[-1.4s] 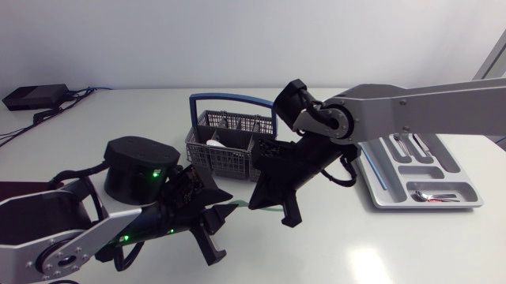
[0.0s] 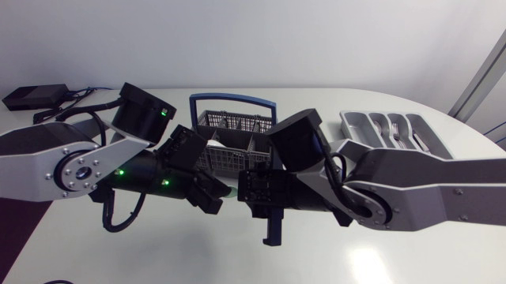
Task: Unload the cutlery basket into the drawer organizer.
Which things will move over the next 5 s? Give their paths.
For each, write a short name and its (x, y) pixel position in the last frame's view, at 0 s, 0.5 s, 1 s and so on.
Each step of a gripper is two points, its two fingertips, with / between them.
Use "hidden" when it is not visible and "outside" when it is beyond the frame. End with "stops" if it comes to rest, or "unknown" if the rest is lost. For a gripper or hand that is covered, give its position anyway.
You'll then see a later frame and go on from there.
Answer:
light green plastic spoon: (253, 195) (251, 195) (249, 195) (291, 194) (363, 192) (422, 191) (431, 194) (441, 197) stops
robot's left gripper: (231, 192)/(231, 192) (230, 188)/(230, 189) (223, 183)/(236, 191) (208, 151)/(232, 167) (189, 151)/(214, 167) (183, 151)/(209, 167) (178, 151)/(205, 169) (162, 145)/(189, 163) (153, 140)/(179, 154) (161, 129)/(182, 138) (180, 141)/(197, 148)
robot's right gripper: (243, 198)/(244, 187) (243, 190)/(243, 188) (243, 188)/(243, 186) (257, 205)/(257, 203) (342, 206)/(342, 204) (412, 192)/(412, 190) (434, 195)/(434, 193) (437, 203)/(432, 185) (359, 175)/(359, 154) (285, 162)/(291, 149) (272, 155)/(278, 147)

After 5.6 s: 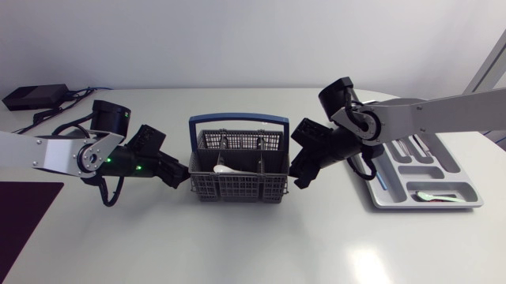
robot's left gripper: (180, 161)/(198, 173) (152, 142)/(174, 158) (188, 148)/(210, 158) (208, 163)/(232, 167) (213, 168)/(239, 173) (217, 169)/(242, 173) (220, 169)/(245, 173) (226, 172)/(243, 174) (233, 169)/(240, 170) (236, 169)/(240, 169) (237, 167)/(239, 167)
robot's right gripper: (286, 176)/(292, 166) (292, 160)/(303, 143) (286, 165)/(298, 148) (287, 167)/(299, 151) (292, 175)/(303, 159) (293, 176)/(304, 159) (294, 178)/(305, 161) (294, 181)/(306, 165) (295, 185)/(306, 168) (295, 189)/(306, 172) (296, 191)/(307, 174)

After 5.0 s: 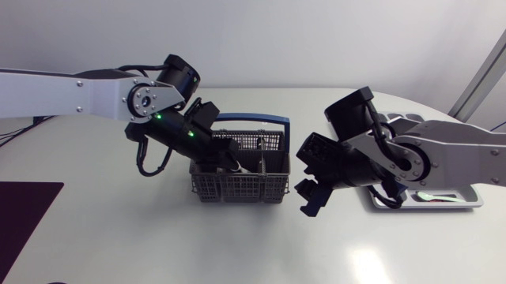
white plastic spoon: (236, 166) (255, 181) (274, 196) (280, 215) (279, 217) (278, 221) (291, 222) (384, 174) (431, 179) (445, 186) (442, 190)
robot's left gripper: (237, 167)/(239, 167) (218, 138)/(220, 138) (260, 201)/(261, 204) (277, 217)/(278, 221) (275, 220)/(276, 223) (273, 219)/(275, 223) (253, 157)/(271, 189) (201, 122)/(227, 139) (182, 126)/(209, 140) (161, 132)/(187, 143) (146, 150)/(171, 160)
robot's right gripper: (296, 191)/(307, 174) (296, 181)/(307, 163) (287, 190)/(295, 165) (287, 232)/(289, 203) (280, 235)/(280, 213) (272, 228)/(272, 226) (289, 228)/(289, 227) (376, 179)/(376, 178) (433, 179)/(434, 179) (446, 185)/(447, 184) (441, 204)/(451, 184)

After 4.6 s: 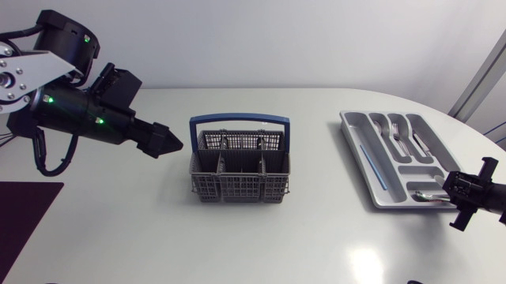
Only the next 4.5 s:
white plastic spoon: (446, 187) (442, 190) (438, 193) stops
robot's left gripper: (158, 135)/(184, 147) (143, 151)/(169, 161) (152, 159)/(176, 167) (168, 168)/(191, 179) (172, 168)/(194, 179) (169, 166)/(191, 177) (137, 152)/(164, 159) (104, 138)/(136, 148) (77, 133)/(116, 142) (63, 148)/(107, 156)
robot's right gripper: (444, 190)/(445, 189) (440, 198)/(453, 177) (352, 179)/(366, 155) (295, 181)/(308, 160) (285, 174)/(298, 154) (285, 175)/(299, 153) (309, 174)/(329, 149) (358, 153)/(389, 133) (395, 155)/(440, 137) (405, 167)/(455, 156)

